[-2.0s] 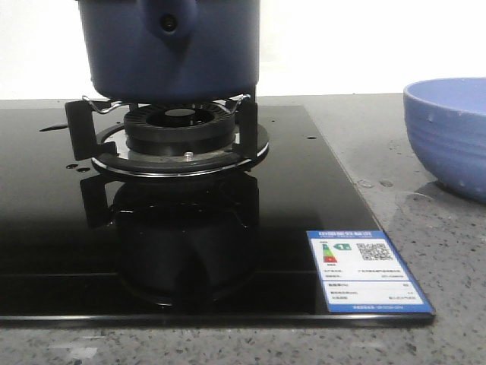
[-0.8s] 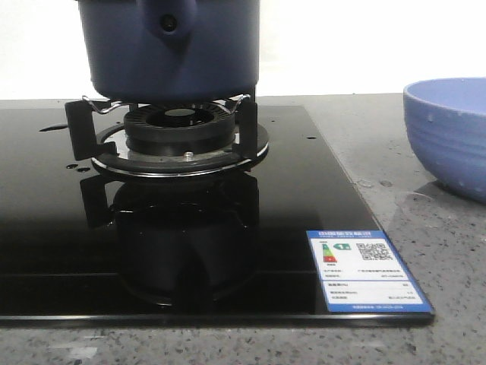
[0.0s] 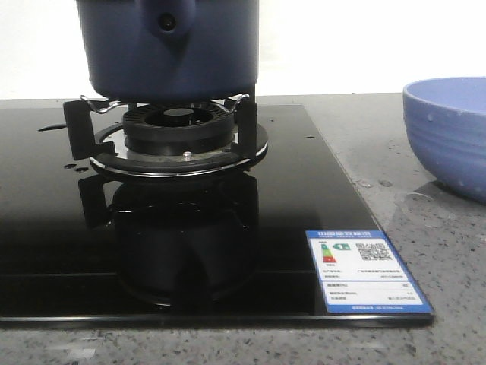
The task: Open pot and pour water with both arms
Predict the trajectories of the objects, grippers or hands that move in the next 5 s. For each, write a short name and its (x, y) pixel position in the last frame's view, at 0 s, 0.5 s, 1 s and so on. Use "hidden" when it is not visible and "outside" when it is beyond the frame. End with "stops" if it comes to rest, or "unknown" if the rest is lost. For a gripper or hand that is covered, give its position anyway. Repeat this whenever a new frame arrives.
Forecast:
light blue bowl: (451, 134) (451, 134) (451, 134) (451, 134) (451, 134) (451, 134) (451, 134) (451, 134) (451, 134) (449, 131) (441, 117)

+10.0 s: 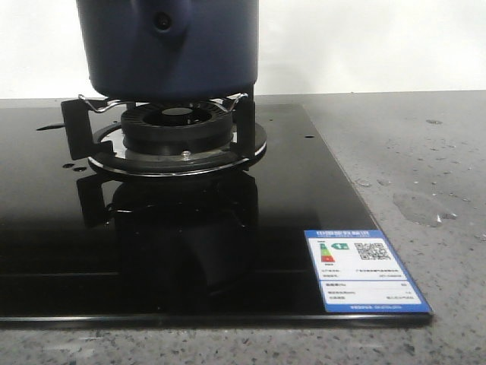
light blue bowl: hidden (454, 97) (459, 135) stops

